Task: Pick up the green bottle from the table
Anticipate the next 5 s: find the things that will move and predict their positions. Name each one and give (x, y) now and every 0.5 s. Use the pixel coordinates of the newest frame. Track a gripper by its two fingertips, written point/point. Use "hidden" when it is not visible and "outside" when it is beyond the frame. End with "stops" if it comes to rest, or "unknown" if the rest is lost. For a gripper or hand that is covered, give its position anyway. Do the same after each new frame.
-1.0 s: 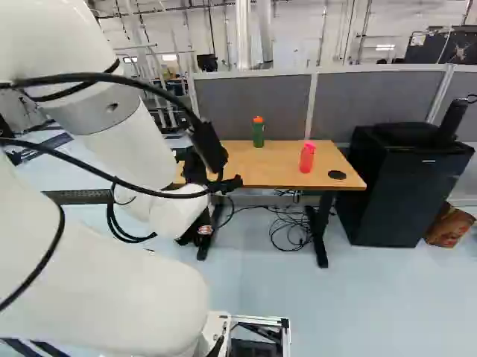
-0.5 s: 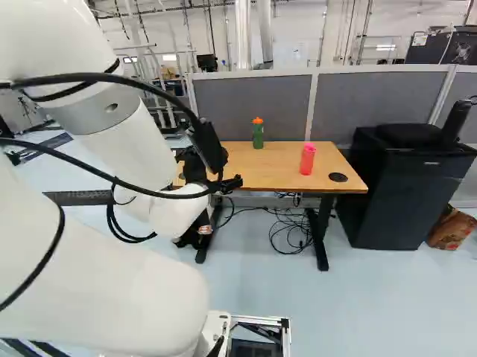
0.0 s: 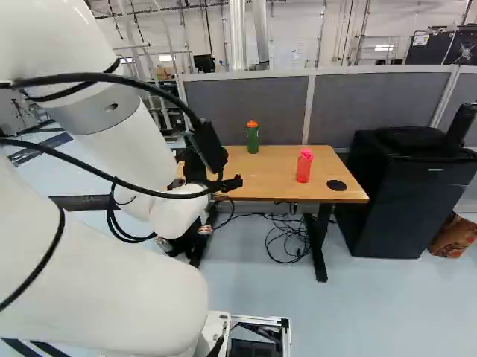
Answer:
green bottle with orange cap: (253, 138) (247, 142) (242, 147) (237, 152) (233, 158) (228, 163) stops
robot gripper: (192, 178)/(240, 180) (192, 178)/(240, 180) (192, 178)/(240, 180) (193, 177)/(240, 179) (196, 175)/(241, 177) (199, 173)/(242, 174) (202, 171)/(242, 172) (206, 168)/(241, 170) (211, 165)/(243, 167) (214, 164)/(239, 166) (218, 164)/(236, 165)

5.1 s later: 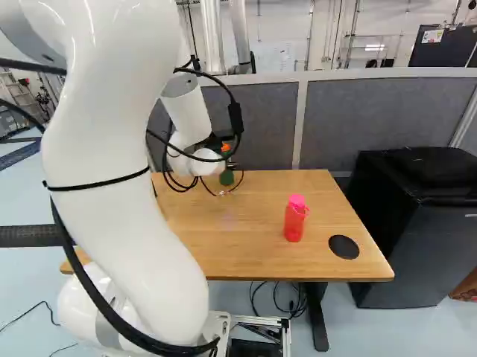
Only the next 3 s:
green bottle with orange cap: (227, 165) (224, 158) (222, 154) (221, 153) (220, 153) (219, 158) (217, 164)
robot gripper: (218, 164)/(235, 164) (216, 159)/(233, 159) (213, 155)/(231, 156) (211, 155)/(230, 156) (210, 156)/(230, 156) (209, 161)/(229, 162) (207, 169)/(229, 170)

